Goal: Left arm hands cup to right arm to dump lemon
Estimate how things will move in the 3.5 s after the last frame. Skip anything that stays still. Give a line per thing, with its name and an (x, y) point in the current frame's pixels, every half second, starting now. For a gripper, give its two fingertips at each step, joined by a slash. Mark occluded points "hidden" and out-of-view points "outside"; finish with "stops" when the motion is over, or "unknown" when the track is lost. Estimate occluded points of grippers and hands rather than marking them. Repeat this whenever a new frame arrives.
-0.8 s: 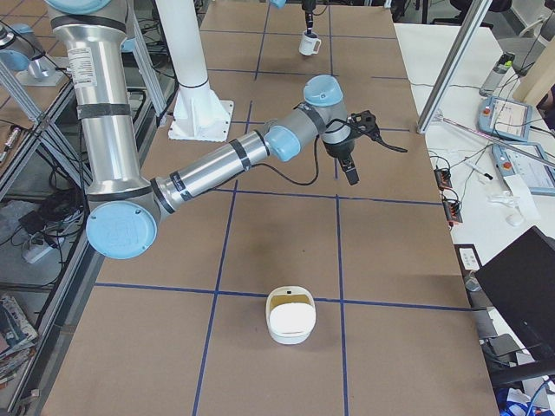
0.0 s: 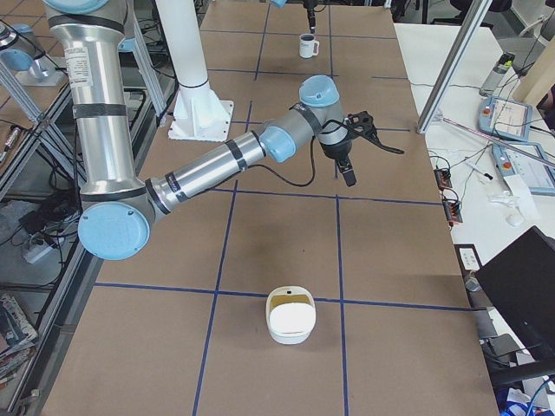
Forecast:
robot's left gripper: (312, 30)/(314, 34) (318, 9)/(317, 15) outside outside stops
robot's right gripper: (341, 166)/(351, 189) (319, 194)/(325, 220) (300, 202)/(301, 231) (287, 225)/(290, 252) (281, 231)/(283, 258) (274, 232)/(274, 261) (278, 231)/(277, 261) (279, 234)/(278, 264)

